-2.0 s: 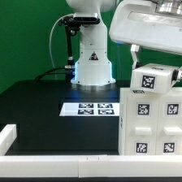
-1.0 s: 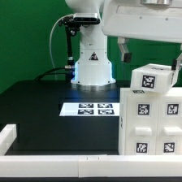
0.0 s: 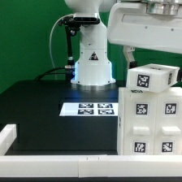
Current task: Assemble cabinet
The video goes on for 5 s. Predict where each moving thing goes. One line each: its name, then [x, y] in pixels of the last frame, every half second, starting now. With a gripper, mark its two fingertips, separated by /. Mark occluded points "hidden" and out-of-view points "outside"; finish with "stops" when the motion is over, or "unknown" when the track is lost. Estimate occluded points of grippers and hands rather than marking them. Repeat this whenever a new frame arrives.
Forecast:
gripper: [135, 71]/[178, 79] [142, 72]/[169, 79] [144, 74]/[155, 80] [155, 76]/[154, 79] [168, 78]/[154, 78] [168, 77]/[154, 78] [162, 63]/[174, 60] [155, 61]/outside [140, 64]/outside [137, 62]/outside [134, 60]/[176, 60]

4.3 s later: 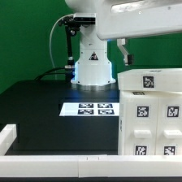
white cabinet top block: [155, 80] [155, 80] [155, 80] [155, 80] [156, 81] [157, 81] [159, 81] [158, 82] stops
gripper: [134, 64]/outside [132, 60]/[179, 58] [141, 56]/[174, 58] [136, 65]/[171, 64] [141, 74]/[177, 73] [140, 77]/[179, 79] [143, 77]/[175, 80] [143, 76]/[172, 82] [146, 76]/[168, 82] [155, 78]/[155, 82] [156, 75]/[162, 80]

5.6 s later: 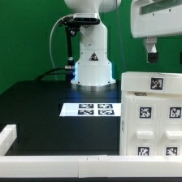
gripper: [153, 62]/outside [154, 63]/outside [147, 65]/outside [148, 64]/outside [157, 63]/[172, 63] [157, 74]/[163, 74] [151, 81]/[162, 80] [145, 81]/[166, 82] [142, 79]/[174, 84] [143, 79]/[175, 83] [150, 79]/[168, 83]

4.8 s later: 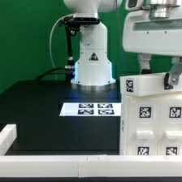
gripper: [146, 79]/[169, 84] [152, 79]/[164, 83] [162, 79]/[160, 82] [160, 66]/[177, 66] [153, 64]/outside [148, 64]/outside [143, 67]/outside [141, 65]/[180, 65] [154, 62]/[173, 63] [155, 67]/[163, 67] [150, 85]/[160, 82]

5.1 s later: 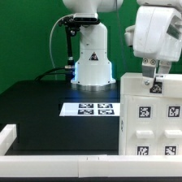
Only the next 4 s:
gripper: [149, 87]/[160, 85] [146, 86]/[161, 85] [141, 84]/[169, 87] [139, 84]/[172, 88] [146, 86]/[171, 92] [152, 88]/[168, 93] [158, 88]/[163, 93] [163, 74]/[173, 77] [166, 62]/[177, 62]

